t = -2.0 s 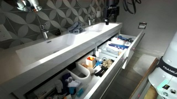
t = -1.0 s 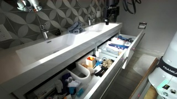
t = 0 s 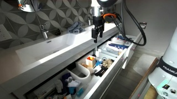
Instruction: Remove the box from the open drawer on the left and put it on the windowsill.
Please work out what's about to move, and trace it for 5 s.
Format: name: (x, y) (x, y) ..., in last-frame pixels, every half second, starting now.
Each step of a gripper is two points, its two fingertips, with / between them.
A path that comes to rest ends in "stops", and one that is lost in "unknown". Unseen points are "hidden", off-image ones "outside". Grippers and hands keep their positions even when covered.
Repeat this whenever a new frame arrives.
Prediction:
small wooden box with orange interior: (91, 62) (91, 62) (91, 62) (91, 62) (91, 62) (91, 62) (91, 62) (92, 62) (93, 61) (96, 56) (93, 47)
gripper: (101, 37)/(96, 42) (97, 46)/(93, 51) (97, 46)/(93, 51) (95, 49)/(91, 54) (93, 53)/(88, 59) (92, 58)/(86, 63) (90, 60)/(86, 64) (89, 61)/(87, 63) (89, 61)/(89, 61) (93, 57)/(93, 57) (91, 47)/(91, 47)

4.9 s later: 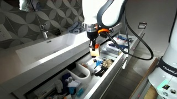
small wooden box with orange interior: (95, 50) (87, 40) (82, 36) (80, 35) hidden hidden hidden hidden hidden hidden hidden
gripper: (93, 50)/(93, 50) (84, 37)/(84, 37) (83, 36)/(83, 36) (71, 30)/(71, 30) (21, 6)/(21, 7) outside outside outside outside outside outside

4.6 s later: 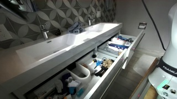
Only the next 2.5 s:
gripper: outside outside outside outside outside (65, 13)/(57, 9)

